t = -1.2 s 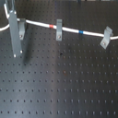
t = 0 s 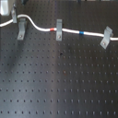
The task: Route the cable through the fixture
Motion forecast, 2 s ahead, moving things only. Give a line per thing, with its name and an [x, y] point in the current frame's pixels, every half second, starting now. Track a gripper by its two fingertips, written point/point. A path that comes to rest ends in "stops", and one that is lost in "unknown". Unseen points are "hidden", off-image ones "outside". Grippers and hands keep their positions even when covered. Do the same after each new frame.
robot gripper: [15, 23]/[16, 20] [15, 23]/[16, 20] [15, 22]/[17, 20] [15, 25]/[18, 22] [17, 27]/[19, 25]

